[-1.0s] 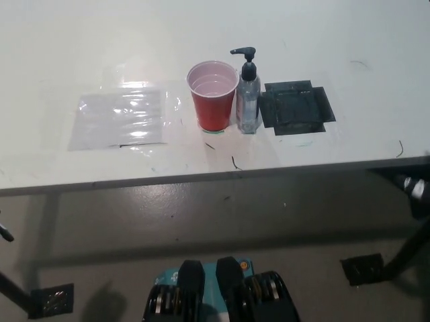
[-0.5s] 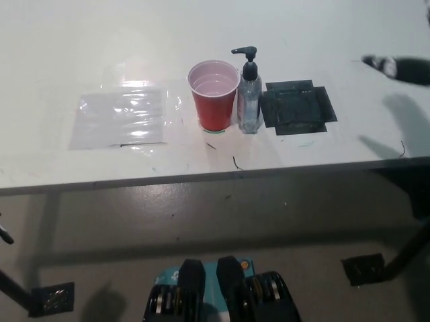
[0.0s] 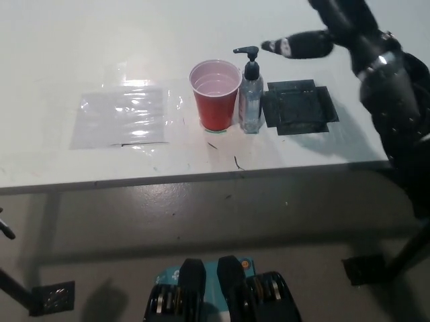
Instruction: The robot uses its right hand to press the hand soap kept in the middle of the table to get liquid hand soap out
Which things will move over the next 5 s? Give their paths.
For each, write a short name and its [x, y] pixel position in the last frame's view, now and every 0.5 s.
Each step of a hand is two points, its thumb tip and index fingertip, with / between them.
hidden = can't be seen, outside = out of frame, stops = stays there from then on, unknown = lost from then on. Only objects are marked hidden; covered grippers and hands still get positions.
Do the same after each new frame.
left robot hand: [13, 237]/[1, 210] [18, 233]/[7, 206] [13, 228]/[3, 203] [10, 222]/[0, 198] [7, 217]/[0, 193] [7, 212]/[0, 187] [13, 200]/[1, 172] [11, 201]/[0, 172] [9, 201]/[0, 174] stops
right robot hand: [263, 46]/[269, 0] [243, 63]/[218, 0] [238, 91]/[211, 21] [234, 111]/[205, 38] [239, 122]/[209, 51] [234, 123]/[210, 49] [220, 127]/[196, 52] [232, 127]/[203, 57] [234, 129]/[204, 60] [229, 131]/[200, 61] [229, 131]/[200, 62]

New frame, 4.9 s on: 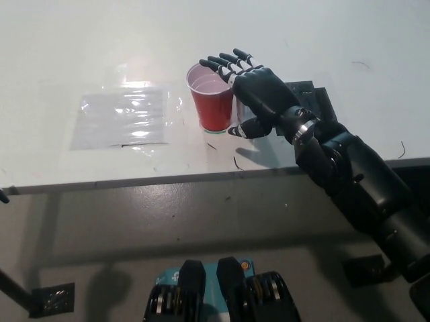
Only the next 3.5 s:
left robot hand: [7, 201]/[0, 175] [8, 202]/[0, 176] [7, 210]/[0, 184] [4, 221]/[0, 196] [5, 228]/[0, 203] [6, 237]/[0, 211] [6, 241]/[0, 215] [9, 241]/[0, 215]
right robot hand: [228, 131]/[200, 62] [230, 130]/[200, 62] [230, 131]/[200, 62] [243, 110]/[208, 42] [246, 58]/[214, 0] [263, 17]/[259, 0] [345, 50]/[366, 0] [376, 135]/[396, 42]

